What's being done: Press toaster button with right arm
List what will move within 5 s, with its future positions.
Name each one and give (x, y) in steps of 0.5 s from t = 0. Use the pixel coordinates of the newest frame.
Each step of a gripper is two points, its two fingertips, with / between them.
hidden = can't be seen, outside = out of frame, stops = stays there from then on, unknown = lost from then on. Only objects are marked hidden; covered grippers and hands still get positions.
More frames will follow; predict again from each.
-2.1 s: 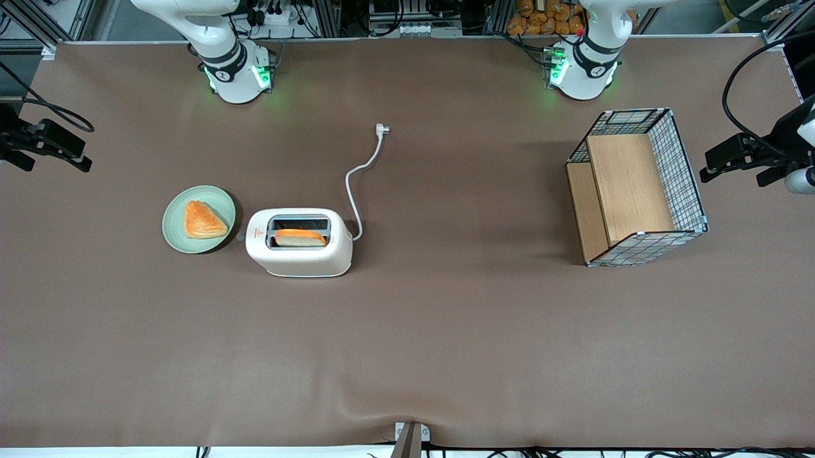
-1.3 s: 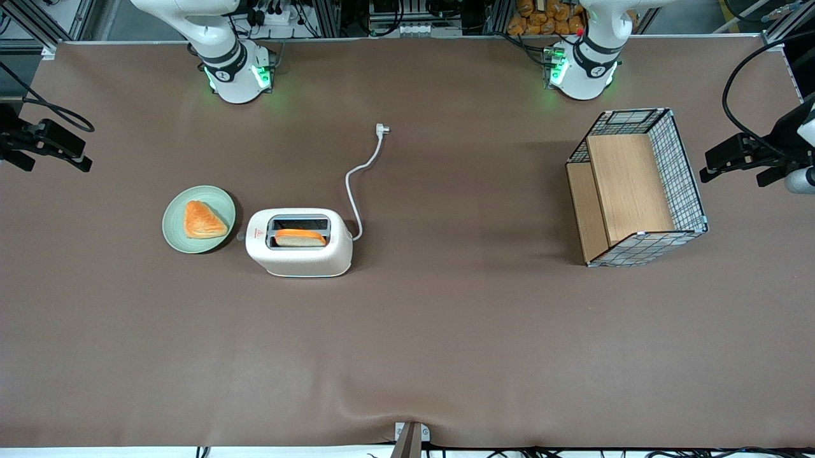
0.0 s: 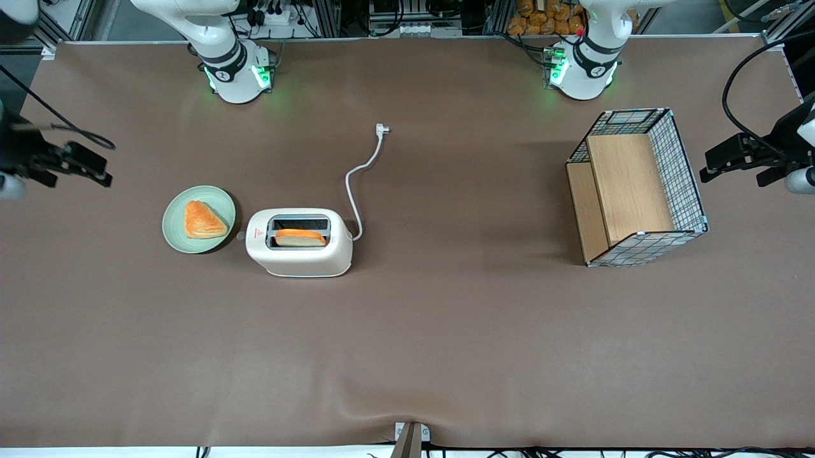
gripper: (59, 184)/(110, 184) (129, 209)/(165, 208) (190, 203)/(195, 203) (226, 210)/(227, 210) (235, 216)/(235, 216) (232, 229)/(232, 229) (235, 238)/(235, 238) (234, 240)/(234, 240) (242, 238)/(242, 238) stops

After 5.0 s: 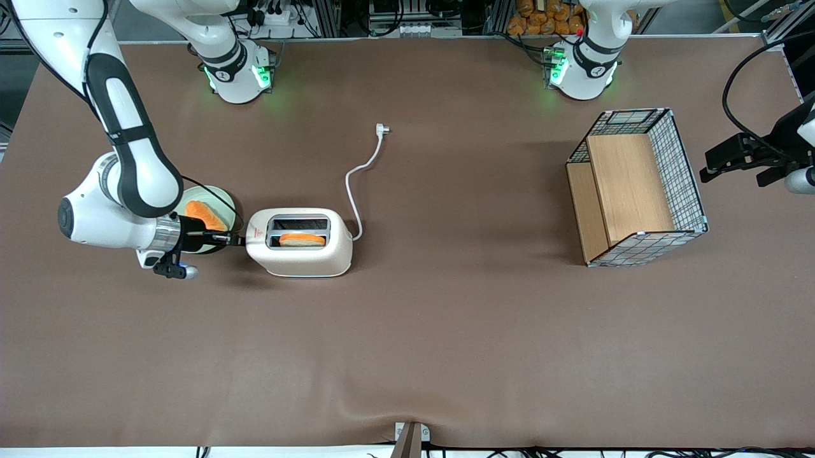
gripper: (246, 242)/(247, 242) (248, 243)/(248, 243) (248, 244)/(249, 244) (248, 244)/(248, 244) (249, 244)/(249, 244) (249, 244)/(249, 244) (249, 244)/(250, 244) (249, 244)/(250, 244) (249, 244)/(249, 244) (241, 245)/(242, 245) (214, 248)/(227, 248)

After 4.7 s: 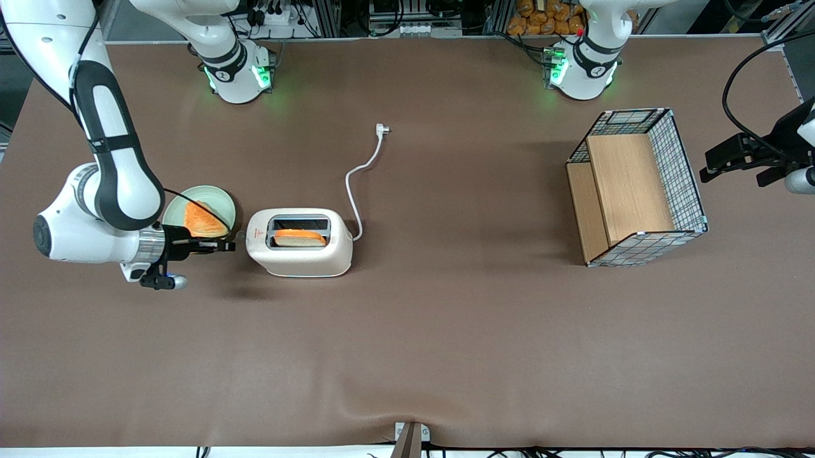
gripper: (234, 246)/(235, 246) (196, 252)/(215, 251) (133, 259)/(168, 253) (81, 240)/(125, 230) (47, 184)/(99, 180) (55, 168)/(105, 166) (48, 173)/(100, 171) stops

